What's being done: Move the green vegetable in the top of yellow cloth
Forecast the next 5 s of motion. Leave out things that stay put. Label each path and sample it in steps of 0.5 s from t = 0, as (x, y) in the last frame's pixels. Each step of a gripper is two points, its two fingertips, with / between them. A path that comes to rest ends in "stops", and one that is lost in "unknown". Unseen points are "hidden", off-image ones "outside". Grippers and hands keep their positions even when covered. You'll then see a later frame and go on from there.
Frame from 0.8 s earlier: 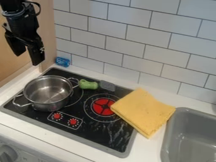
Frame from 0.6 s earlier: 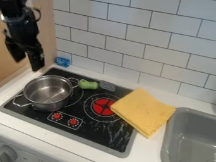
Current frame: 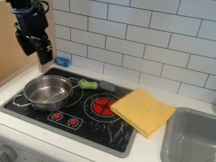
green-handled spatula: (97, 85) (97, 85) (97, 85) (97, 85) (98, 84) (99, 83) (104, 79) (111, 73) (130, 79) (142, 87) (143, 92)
black robot gripper: (47, 62)/(31, 53) (69, 65)/(60, 55) (87, 74)/(83, 62) (88, 85)/(87, 74) (88, 88)/(88, 79) (88, 88)/(89, 82) (92, 84)/(94, 78) (99, 78)/(100, 73) (116, 84)/(117, 78) (127, 91)/(128, 85) (127, 96)/(129, 90)

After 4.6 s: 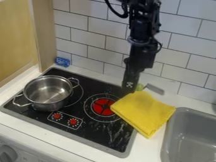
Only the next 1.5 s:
green-handled spatula: (143, 88) (143, 93) (142, 98) (141, 103)
black robot gripper: (128, 92)/(130, 87) (127, 96)/(129, 91) (127, 101)/(129, 95) (126, 105)/(129, 99)

